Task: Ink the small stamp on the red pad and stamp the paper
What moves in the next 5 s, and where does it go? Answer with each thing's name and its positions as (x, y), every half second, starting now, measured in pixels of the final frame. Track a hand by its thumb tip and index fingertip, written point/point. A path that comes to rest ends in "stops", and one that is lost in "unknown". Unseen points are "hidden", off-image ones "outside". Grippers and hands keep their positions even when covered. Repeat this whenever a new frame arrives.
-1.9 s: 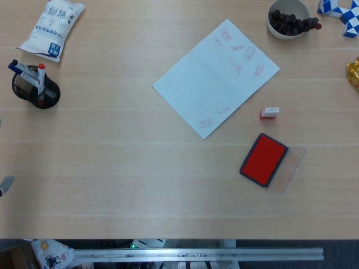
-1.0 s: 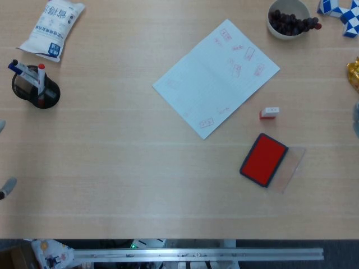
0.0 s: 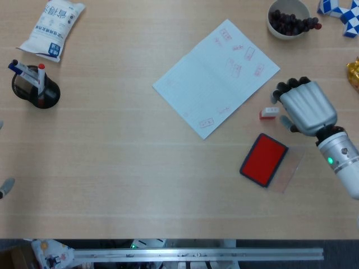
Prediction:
small white and red stamp: (269, 113) (269, 113) (269, 113) (269, 113) (271, 112) (266, 119) (263, 140) (268, 149) (269, 149) (270, 148) (270, 139)
right robot hand: (282, 118)/(274, 101) (278, 118)/(271, 103) (275, 117)/(269, 105) (270, 116)/(268, 108) (272, 115)/(269, 107) (270, 121)/(266, 113) (268, 143)/(261, 134) (271, 151)/(263, 141) (272, 152)/(263, 142) (273, 151)/(265, 141) (274, 142)/(267, 133)
left robot hand: (12, 180)/(1, 123) (11, 180)/(0, 123) (9, 180)/(0, 123) (7, 180)/(0, 123) (6, 179)/(0, 123) (5, 179)/(0, 124) (5, 181)/(0, 125) (4, 181)/(0, 125) stops

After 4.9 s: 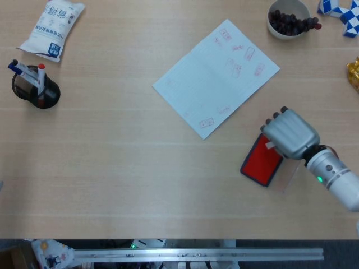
small white and red stamp: (272, 144) (261, 120) (249, 99) (230, 95) (218, 96) (217, 99) (217, 100) (217, 100) hidden hidden (214, 96)
right robot hand: (276, 147)/(269, 137) (266, 123)/(260, 114) (253, 102)/(248, 94) (232, 99)/(229, 90) (219, 99)/(216, 90) (217, 101)/(213, 93) (216, 102)/(212, 94) (216, 102)/(212, 94) (216, 102)/(212, 94) (216, 103)/(212, 95) (215, 100)/(211, 92)

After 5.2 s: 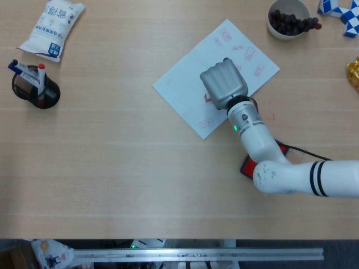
small white and red stamp: (214, 96) (202, 104) hidden hidden hidden hidden hidden (214, 96) (265, 101) (274, 111) (273, 116)
right robot hand: (215, 99)/(210, 90) (201, 108)/(196, 100) (197, 114)/(192, 106) (197, 114)/(192, 107) (199, 114)/(194, 106) (199, 114)/(195, 106) (200, 114)/(195, 106) (216, 100)/(211, 91) (268, 104)/(263, 96) (276, 115)/(271, 106) (276, 118)/(270, 108)

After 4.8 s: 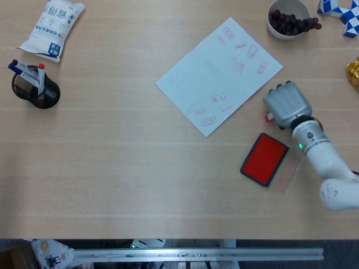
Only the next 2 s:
small white and red stamp: (274, 115) (272, 116) (272, 118) (274, 120) (274, 123)
right robot hand: (276, 118)/(271, 110) (276, 119)/(268, 106) (278, 120)/(269, 105) (283, 121)/(275, 107) (286, 121)/(278, 106)

